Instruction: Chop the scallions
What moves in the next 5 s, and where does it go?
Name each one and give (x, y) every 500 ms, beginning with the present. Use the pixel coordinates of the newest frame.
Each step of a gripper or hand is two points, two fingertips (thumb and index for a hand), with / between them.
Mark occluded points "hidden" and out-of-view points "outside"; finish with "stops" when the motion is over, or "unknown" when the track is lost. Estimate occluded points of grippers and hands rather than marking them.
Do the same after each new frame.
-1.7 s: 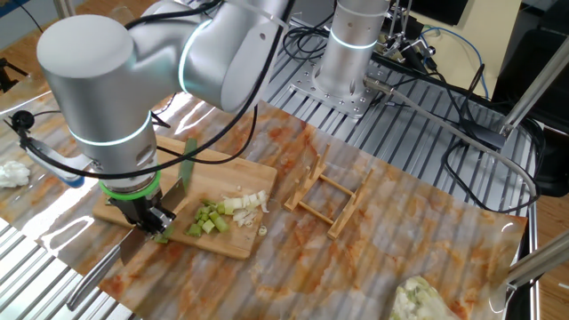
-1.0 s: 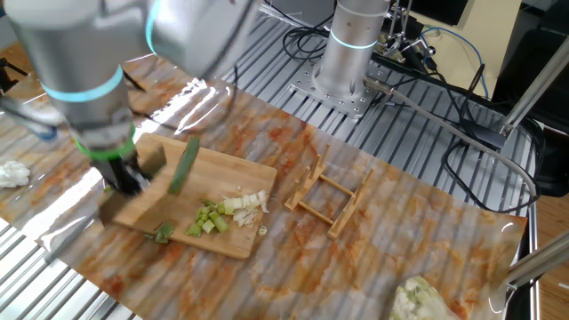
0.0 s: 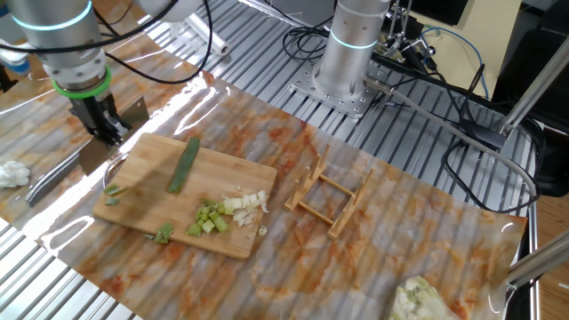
steel cleaver: (95, 147) (114, 146) (124, 145) (119, 148) (111, 160) (111, 159) (111, 158) (111, 157) (118, 159) (136, 157) (154, 156)
human hand: outside outside outside (127, 309)/(144, 280) (140, 222)/(157, 197) outside outside outside outside outside outside
gripper: (118, 148)/(117, 148) (136, 148)/(136, 148) (140, 148)/(140, 147) (137, 150)/(137, 150) (128, 158)/(128, 158) (129, 159)/(128, 159) (130, 161)/(130, 161) (130, 156)/(130, 156) (135, 158)/(135, 158) (157, 154)/(157, 153) (168, 155)/(168, 154)

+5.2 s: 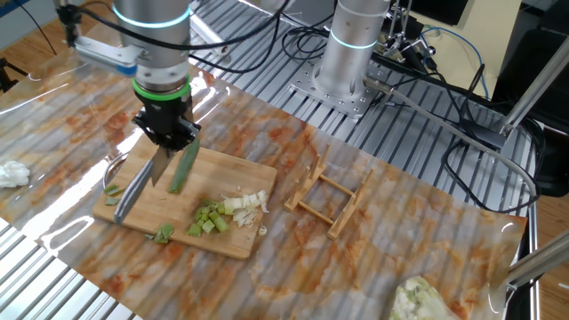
steel cleaver: (160, 156) (164, 160) (164, 163) (164, 163) (164, 163) (154, 165) stops
gripper: (171, 155)/(170, 155) (174, 159)/(174, 159) (175, 163)/(174, 163) (176, 163)/(176, 163) (175, 163)/(175, 163) (169, 166)/(168, 165) (164, 167)/(164, 166) (163, 167)/(163, 166) stops

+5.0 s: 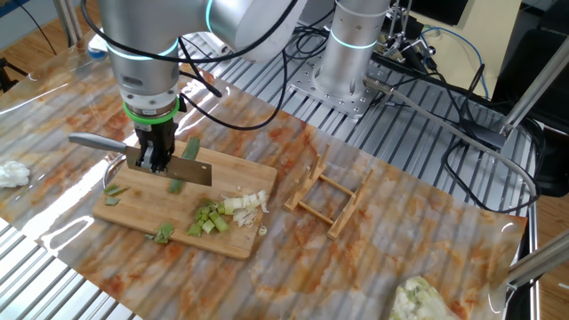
steel cleaver: (151, 162) (152, 164) (152, 168) (152, 172) (153, 174) (157, 170) (159, 164) (157, 172) (159, 175) (155, 171) (156, 167)
gripper: (161, 171)/(161, 170) (162, 173)/(162, 173) (161, 174)/(161, 174) (160, 178)/(160, 178) (163, 185)/(164, 185) (167, 182)/(167, 181) (169, 173)/(169, 173) (168, 180)/(168, 179) (170, 185)/(170, 184) (166, 178)/(167, 177) (172, 171)/(172, 170)

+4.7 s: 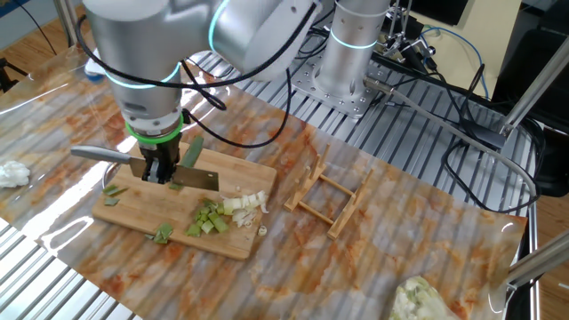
steel cleaver: (155, 170) (157, 165) (159, 160) (157, 165) (157, 169) (156, 165) (158, 156) stops
wooden cutting board: (186, 196) (186, 196) (186, 196) (186, 196) (186, 196) (186, 196) (186, 196) (185, 200) (184, 203) (184, 207) (183, 210)
long green scallion leaf: (188, 164) (188, 164) (188, 164) (188, 163) (188, 163) (188, 164) (188, 164) (185, 167) (182, 170) (179, 174) (175, 177)
gripper: (166, 178)/(166, 177) (172, 171)/(172, 170) (169, 169)/(170, 168) (168, 173)/(168, 173) (169, 178)/(169, 178) (167, 178)/(167, 178) (169, 165)/(169, 164) (171, 163)/(171, 163) (173, 174)/(173, 173) (173, 174)/(173, 174) (170, 179)/(170, 178)

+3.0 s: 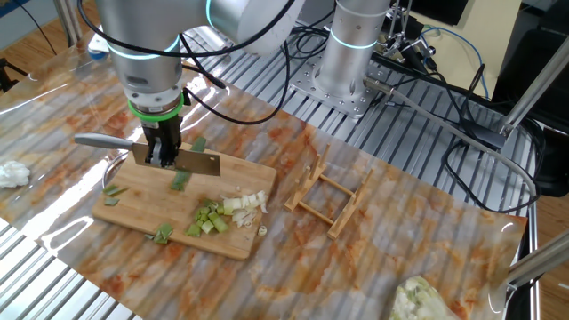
wooden cutting board: (186, 196) (185, 200) (184, 203) (184, 207) (183, 210) (182, 214) (181, 217) (181, 220) (180, 224) (179, 227) (178, 231)
long green scallion leaf: (188, 164) (185, 167) (182, 170) (179, 174) (175, 177) (172, 180) (169, 184) (165, 187) (162, 190) (159, 194) (155, 197)
gripper: (169, 165)/(169, 164) (171, 163)/(171, 163) (173, 174)/(173, 173) (173, 174)/(173, 174) (170, 179)/(170, 178) (167, 186)/(167, 186) (164, 196)/(164, 196) (160, 209)/(159, 209) (157, 220)/(157, 220) (155, 228)/(154, 227) (153, 232)/(152, 231)

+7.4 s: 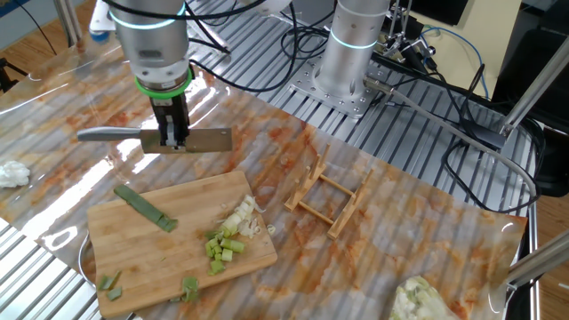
steel cleaver: (167, 139) (159, 146) (154, 155) (150, 165) (144, 179) (142, 187) (143, 190) (140, 196) stops
gripper: (178, 148)/(178, 148) (172, 154)/(172, 154) (170, 160)/(170, 160) (166, 168)/(166, 168) (161, 181)/(161, 181) (161, 189)/(161, 188) (161, 192)/(160, 191) (159, 197)/(159, 197) stops

